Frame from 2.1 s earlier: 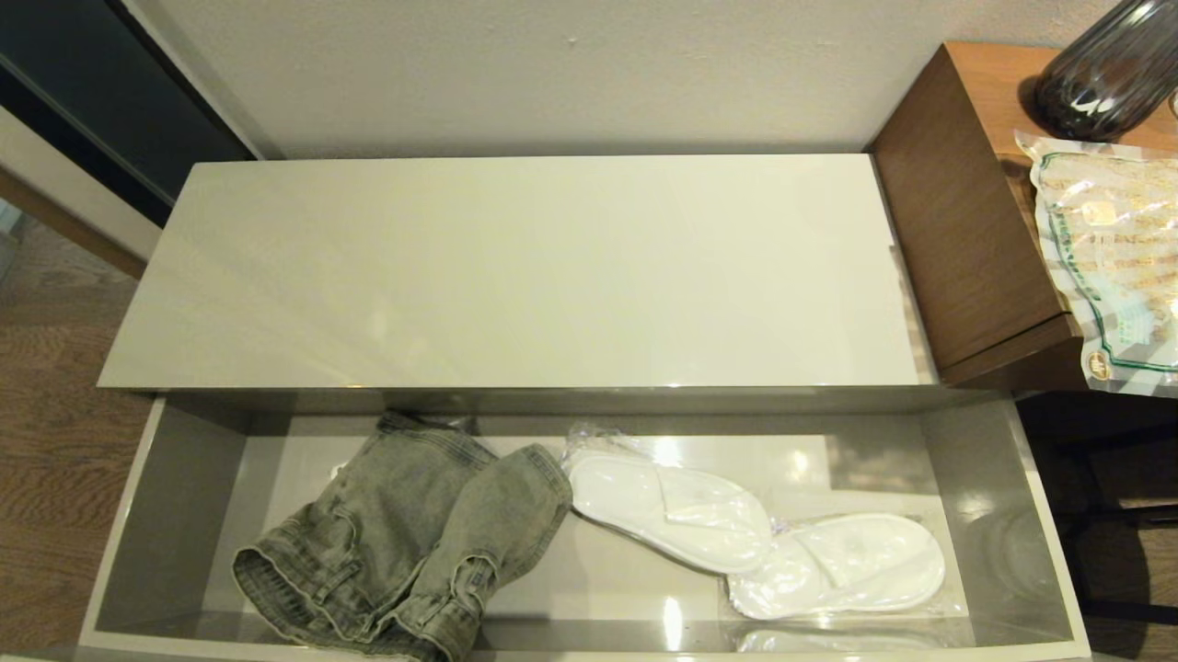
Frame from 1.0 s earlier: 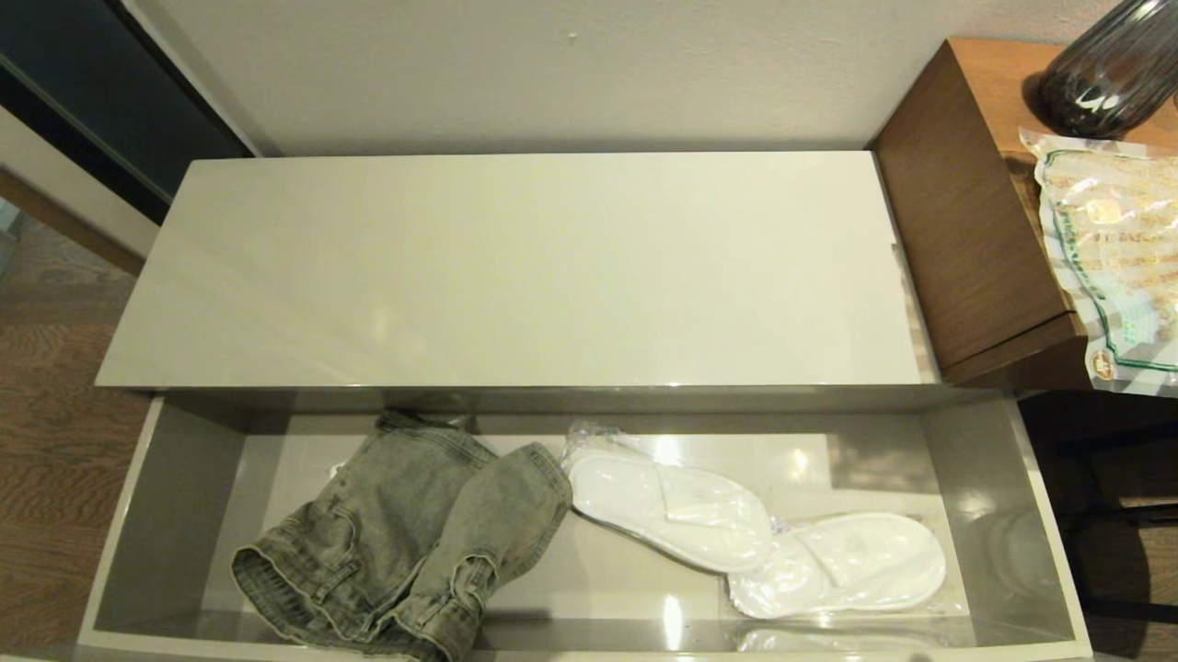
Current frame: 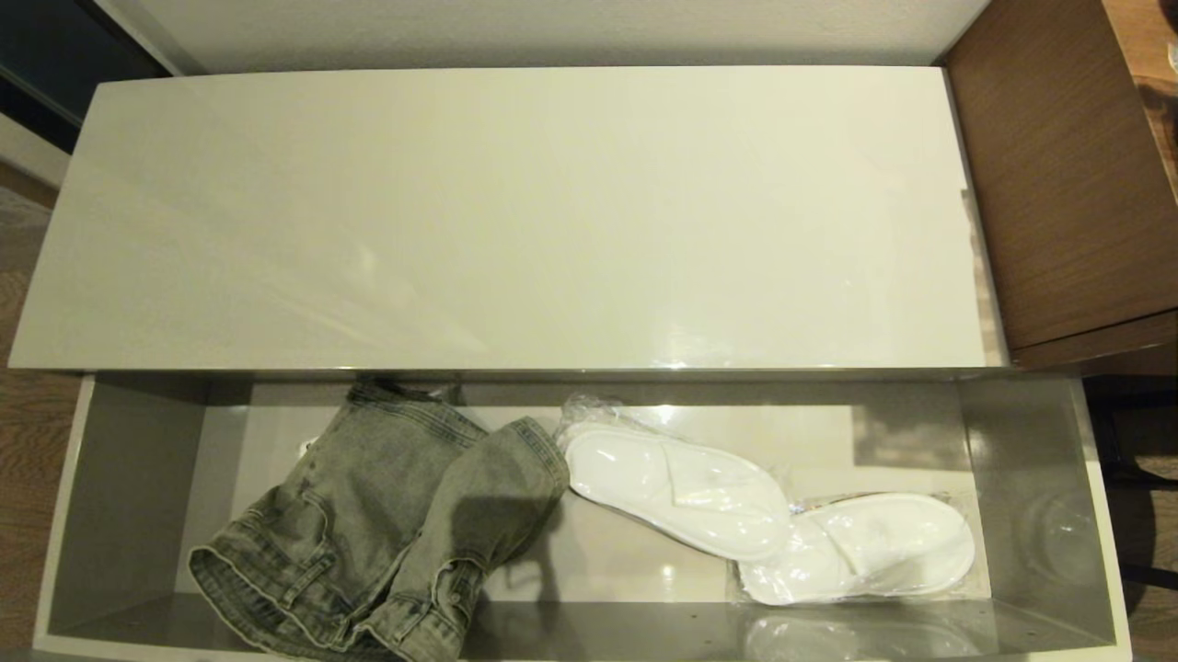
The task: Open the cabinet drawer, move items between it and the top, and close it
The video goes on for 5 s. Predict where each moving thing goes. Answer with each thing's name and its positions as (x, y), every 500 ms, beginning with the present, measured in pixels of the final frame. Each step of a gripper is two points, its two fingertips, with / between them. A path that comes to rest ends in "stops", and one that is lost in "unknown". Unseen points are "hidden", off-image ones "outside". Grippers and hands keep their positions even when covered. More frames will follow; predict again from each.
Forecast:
robot's right gripper: outside outside outside/(1056, 660) (856, 610)/(857, 608) (790, 601)/(792, 600) (789, 611)/(791, 609) (778, 622)/(780, 620) (776, 612)/(778, 610) (772, 564)/(775, 563) (767, 552)/(769, 550) (764, 542)/(766, 540)

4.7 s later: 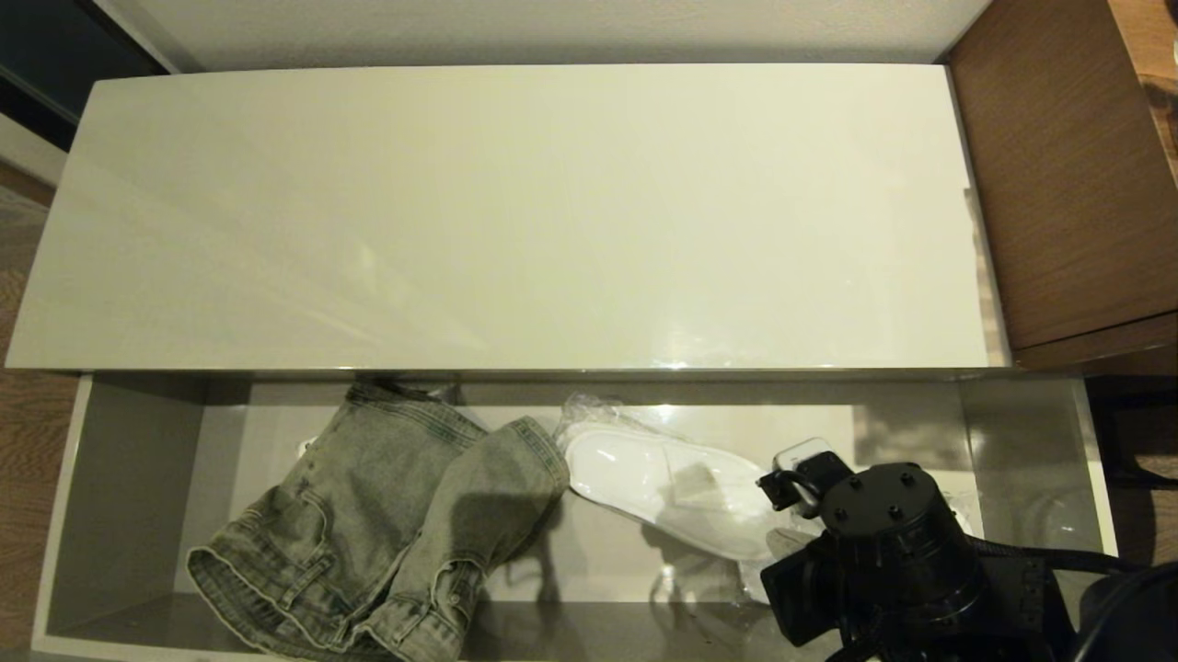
robot's right gripper: (764, 546)/(767, 545) (764, 540)/(766, 538) (761, 532)/(763, 530) (749, 518)/(752, 517) (749, 501)/(751, 499) (727, 510)/(756, 493) (708, 518)/(770, 483) (699, 530)/(772, 488) (693, 535)/(770, 491) (688, 538)/(764, 494) (693, 529)/(768, 486)

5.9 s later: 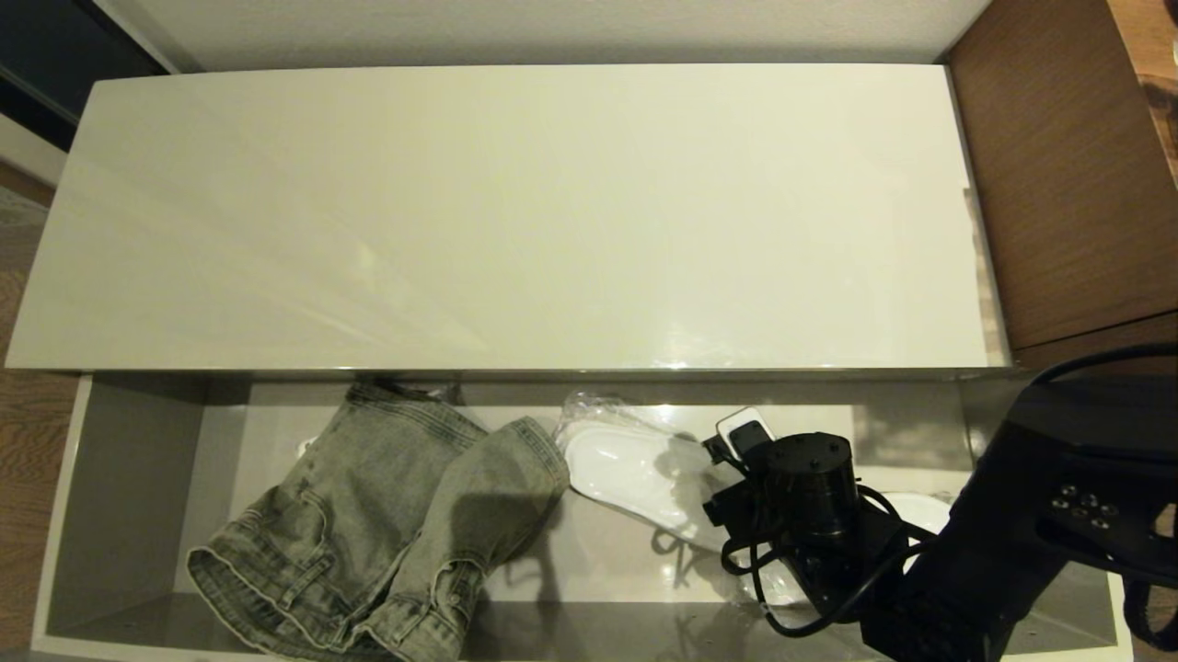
robot's right gripper: (695, 487)/(767, 444) (689, 495)/(758, 450) (695, 480)/(767, 438) (703, 450)/(782, 410) (702, 439)/(783, 400) (702, 453)/(783, 413) (690, 447)/(770, 406) (691, 448)/(772, 408) (676, 472)/(756, 427) (666, 489)/(744, 444) (664, 499)/(739, 454)

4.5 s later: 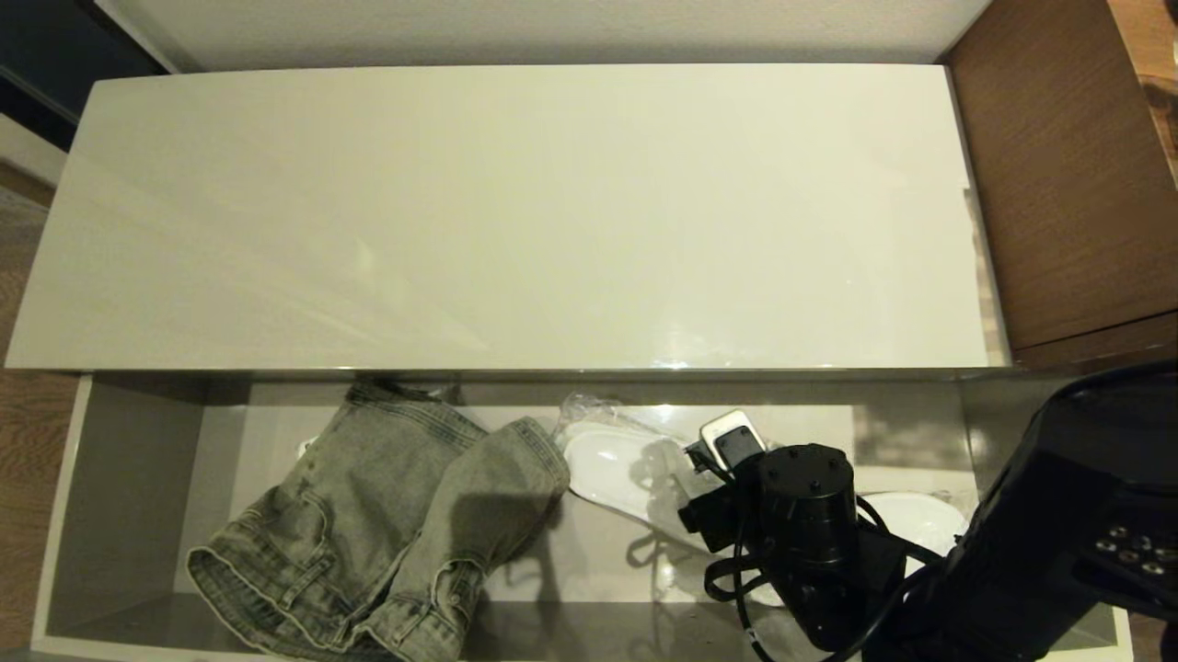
robot's right gripper: (667, 488)/(744, 443) (664, 499)/(739, 453) (656, 511)/(730, 463) (649, 520)/(721, 473) (643, 525)/(713, 480) (645, 532)/(712, 487) (648, 530)/(715, 487) (646, 529)/(713, 487) (646, 529)/(713, 487) (659, 520)/(699, 495) (664, 517)/(696, 497)

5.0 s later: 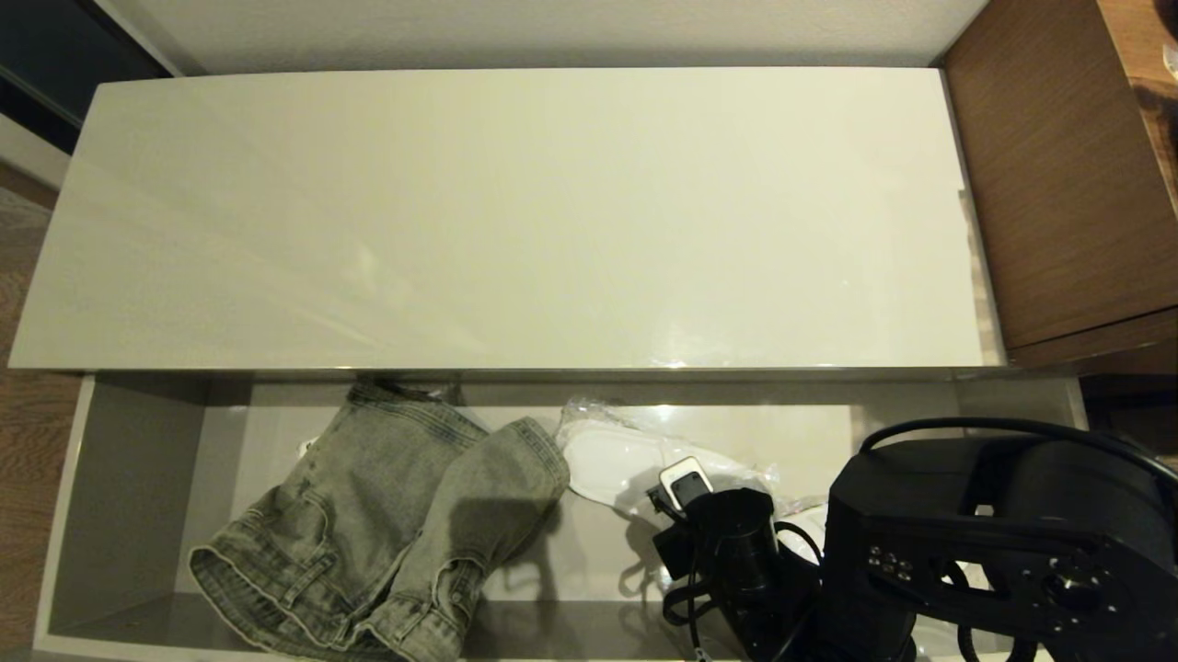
white slipper in plastic wrap: (670, 482) (670, 482) (670, 482) (671, 481) (681, 473) (700, 457) (727, 434) (772, 416) (795, 427) (766, 445) (766, 445)
robot's right gripper: (664, 517)/(696, 497) (665, 516)/(697, 496) (667, 514)/(698, 495) (668, 512)/(699, 493) (678, 506)/(702, 491) (716, 480)/(718, 479) (737, 435)/(739, 434) (790, 373)/(792, 372) (898, 315)/(901, 313) (990, 287)/(994, 286) (898, 451)/(901, 449)

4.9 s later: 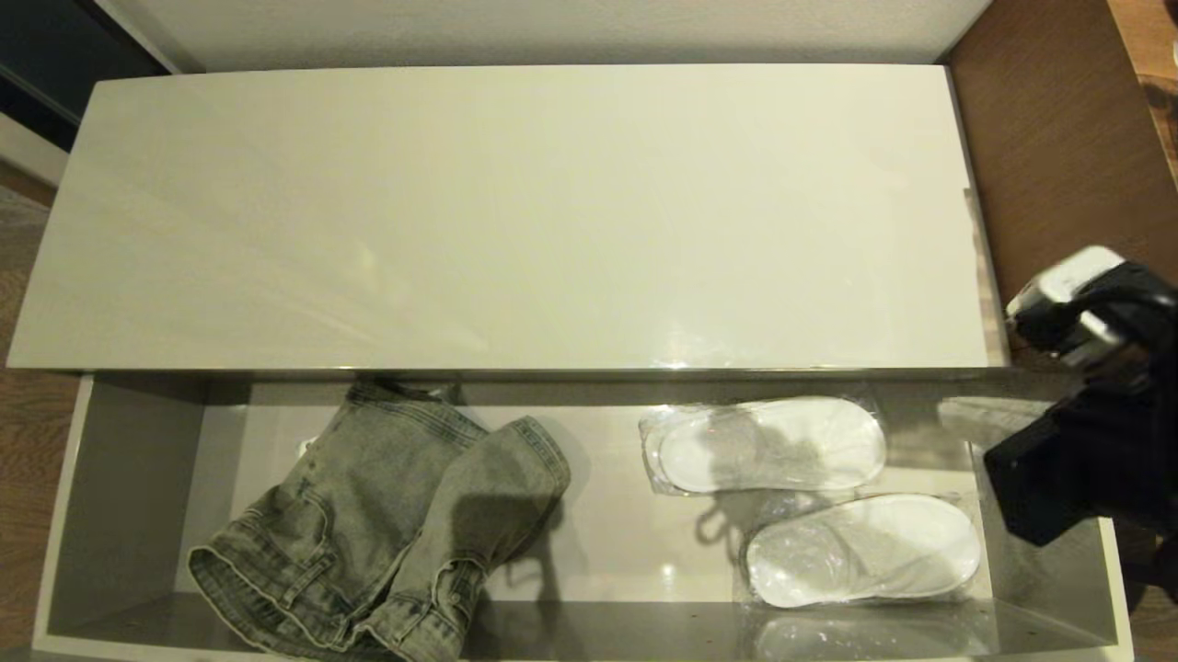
robot's right gripper: (933, 408)/(936, 406) (801, 502)/(803, 500) (733, 519)/(735, 518) (713, 532)/(718, 527) (717, 555)/(756, 515) (723, 566)/(772, 510) (746, 572)/(802, 510) (774, 535)/(837, 480) (782, 527)/(847, 474) (792, 503)/(859, 455) (779, 473)/(842, 421)

